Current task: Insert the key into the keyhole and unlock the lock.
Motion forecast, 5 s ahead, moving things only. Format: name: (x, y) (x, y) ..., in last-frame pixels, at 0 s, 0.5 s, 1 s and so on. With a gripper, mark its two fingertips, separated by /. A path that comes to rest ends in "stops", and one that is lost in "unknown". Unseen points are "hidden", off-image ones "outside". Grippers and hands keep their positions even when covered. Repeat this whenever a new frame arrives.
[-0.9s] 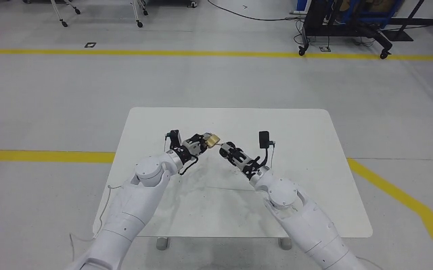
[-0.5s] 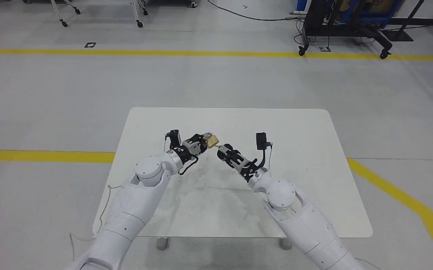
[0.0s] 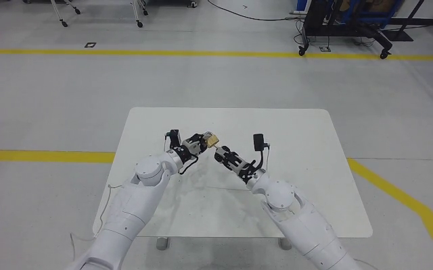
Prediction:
robot's right gripper: (217, 149)/(217, 149) (216, 149)/(216, 149) (216, 150)/(216, 150) (220, 149)/(220, 149) (219, 150)/(219, 150) (219, 150)/(219, 150) (218, 147)/(219, 149) (218, 142)/(225, 157) (233, 139)/(228, 152) (223, 142)/(223, 143) (223, 142)/(223, 142)

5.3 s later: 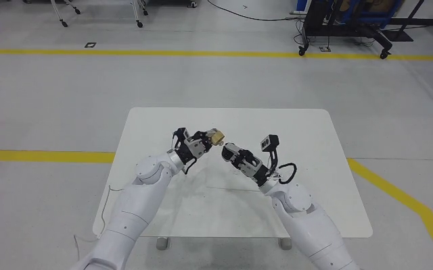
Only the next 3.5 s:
brass padlock: (216, 136) (218, 138) (220, 139) (222, 137) (223, 147) (230, 172) stops
small silver key: (221, 142) (222, 145) (223, 147) (228, 145) (226, 157) (233, 182) stops
robot's left gripper: (219, 130)/(219, 130) (222, 132)/(222, 132) (223, 132)/(223, 132) (226, 132)/(226, 132) (226, 136)/(226, 136) (236, 168)/(236, 168) (224, 165)/(238, 158) (215, 140)/(229, 136)
robot's right gripper: (226, 143)/(224, 146) (227, 141)/(223, 148) (223, 146)/(223, 146) (230, 144)/(229, 144) (235, 142)/(222, 164) (288, 128)/(267, 151) (287, 128)/(267, 151) (307, 116)/(281, 137)

